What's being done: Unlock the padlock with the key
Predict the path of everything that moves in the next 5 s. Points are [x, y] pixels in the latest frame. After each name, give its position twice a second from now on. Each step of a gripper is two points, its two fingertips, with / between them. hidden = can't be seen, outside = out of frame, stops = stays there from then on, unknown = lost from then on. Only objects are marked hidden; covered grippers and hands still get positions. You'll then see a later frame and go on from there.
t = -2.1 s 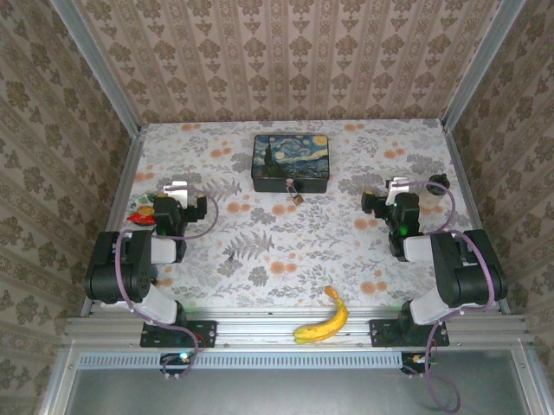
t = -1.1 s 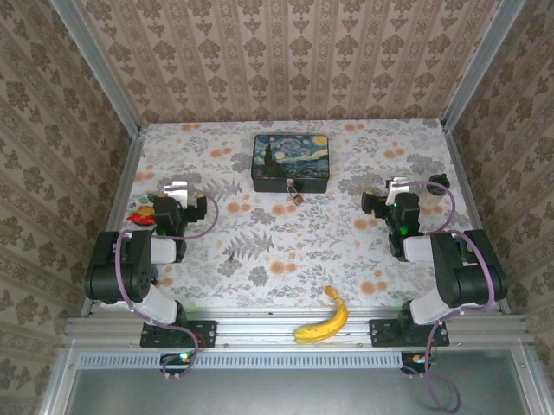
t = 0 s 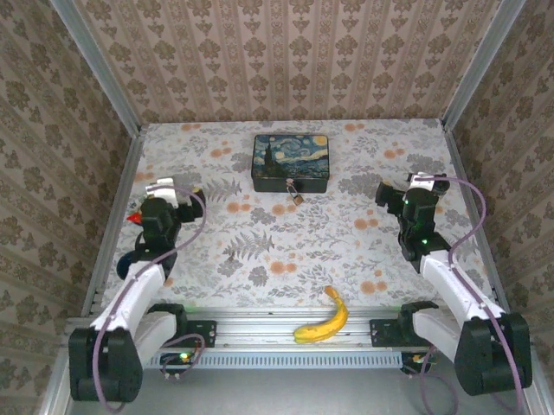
small metal key: [231, 256] hidden hidden hidden hidden hidden hidden hidden [247, 257] [247, 257] hidden
robot's left gripper: [164, 194]/[196, 190] [201, 230]/[231, 229] [215, 249]/[245, 251] [214, 251]/[244, 252] [214, 255]/[243, 257] [226, 257]/[245, 259] [241, 258]/[259, 258] [226, 243]/[252, 236] [192, 237]/[217, 221] [180, 240]/[203, 220] [182, 237]/[204, 216]
robot's right gripper: [387, 184]/[419, 192] [365, 203]/[398, 209] [359, 206]/[393, 212] [355, 204]/[388, 209] [354, 203]/[387, 209] [355, 205]/[388, 211] [354, 205]/[387, 211] [332, 214]/[363, 214] [281, 242]/[298, 234] [265, 255]/[275, 248] [250, 258]/[255, 253]

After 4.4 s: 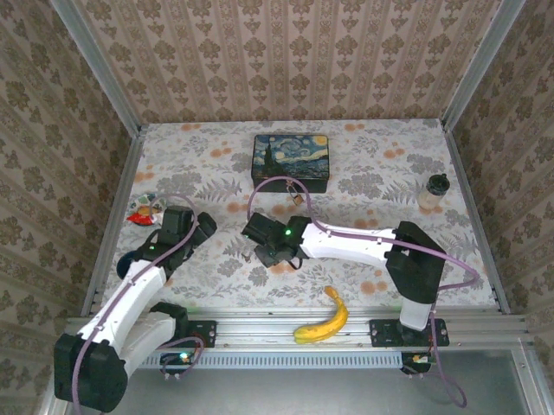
small metal key: [247, 257] hidden hidden hidden hidden hidden [282, 213] [283, 217] stops
robot's left gripper: [182, 241]/[206, 222] [181, 238]/[203, 216] [183, 238]/[205, 217] [184, 238]/[206, 217] [186, 238]/[207, 216] [189, 232]/[209, 211] [209, 218]/[228, 205] [251, 205]/[265, 203] [276, 207]/[284, 207] [281, 210]/[285, 210] [285, 211]/[285, 211]
robot's right gripper: [266, 254]/[277, 246] [253, 256]/[258, 252] [246, 263]/[251, 257] [246, 264]/[252, 258] [253, 259]/[253, 258] [269, 234]/[270, 233] [283, 216]/[284, 216] [285, 222]/[286, 222] stops

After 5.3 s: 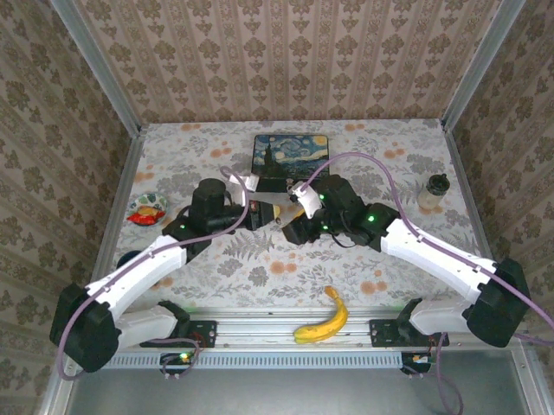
small metal key: [278, 219] [262, 208] [263, 206] [265, 205] [266, 205] [265, 204] [266, 202] [267, 200] stops
robot's left gripper: [279, 209]/[279, 209] [260, 201]/[260, 201] [262, 196]/[262, 196] [262, 195]/[262, 195] [265, 197]/[265, 197] [265, 195]/[265, 195] [265, 194]/[265, 194] [266, 192]/[266, 192] [265, 190]/[265, 190] stops
robot's right gripper: [283, 230]/[294, 219] [290, 212]/[301, 204] [287, 202]/[294, 195] [282, 203]/[291, 195] [264, 205]/[267, 199] stops

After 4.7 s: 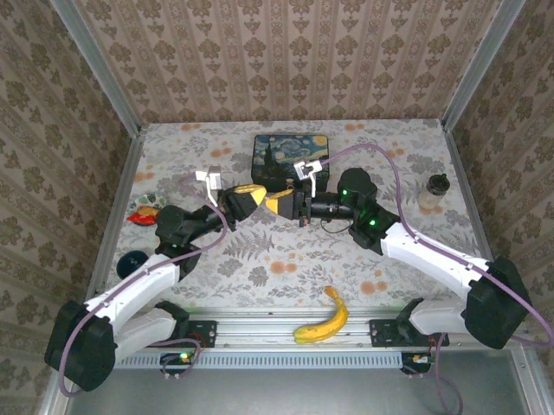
small metal key: [267, 197] [270, 197] [289, 208] [300, 217] [299, 222] [296, 226] [293, 227] [293, 227] [292, 226] [287, 223] [287, 219]
robot's left gripper: [265, 190]/[265, 190] [258, 185]/[262, 193] [237, 187]/[252, 189] [252, 191]/[265, 195] [269, 199]/[275, 207] [276, 209]/[281, 216] [286, 219]/[288, 223] [289, 223]/[290, 225] [290, 222]/[290, 222] [283, 222]/[283, 222] [283, 217]/[283, 217]
robot's right gripper: [267, 203]/[267, 203] [274, 203]/[274, 203] [296, 209]/[297, 209] [304, 221]/[305, 220] [302, 225]/[303, 225] [298, 229]/[298, 229] [295, 230]/[296, 230] [295, 230]/[295, 230] [290, 230]/[298, 221] [292, 218]/[294, 213] [289, 221]/[290, 216]

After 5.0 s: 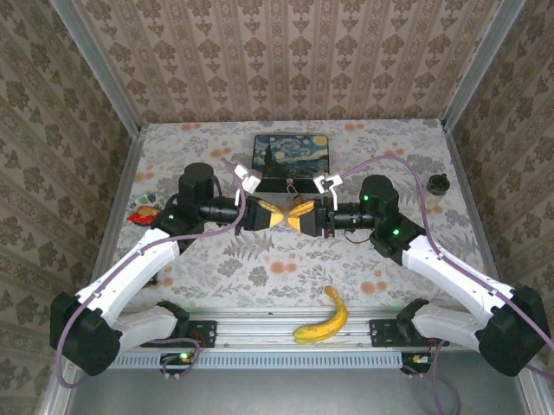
small metal key: [287, 219] [287, 218] [285, 217] [287, 217] [314, 199] [339, 203] [349, 208] stops
robot's left gripper: [283, 217]/[283, 217] [283, 215]/[283, 215] [282, 215]/[282, 215] [271, 195]/[275, 202] [249, 195]/[269, 197] [263, 197]/[288, 196] [280, 195]/[304, 195] [281, 189]/[303, 190] [267, 193]/[286, 198] [270, 205]/[292, 213] [276, 201]/[297, 207]
robot's right gripper: [289, 221]/[290, 216] [286, 222]/[287, 219] [287, 221]/[287, 221] [289, 220]/[290, 220] [318, 203]/[318, 203] [344, 206]/[344, 206] [352, 212]/[352, 212] stops

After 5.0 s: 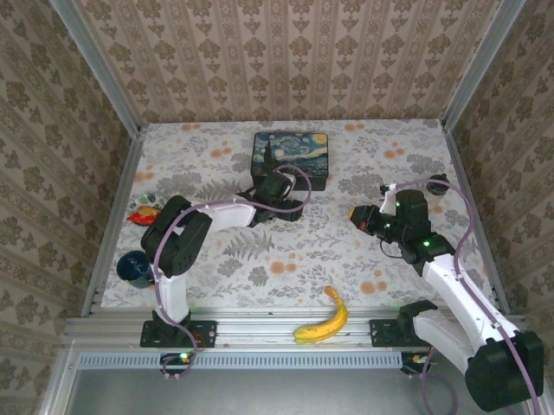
Starry Night tin box: [290, 161] [290, 161] [290, 161] [290, 161] [289, 160] [289, 168] [290, 172] [296, 170] stops
robot's left gripper: [276, 201]/[297, 207] [274, 189]/[295, 193] [272, 187]/[288, 193] [278, 191]/[290, 198] [280, 192]/[287, 196] [281, 195]/[287, 198] [288, 213]/[297, 214] [294, 204]/[311, 204] [294, 202]/[310, 202] [292, 208]/[306, 207] [293, 209]/[307, 208]

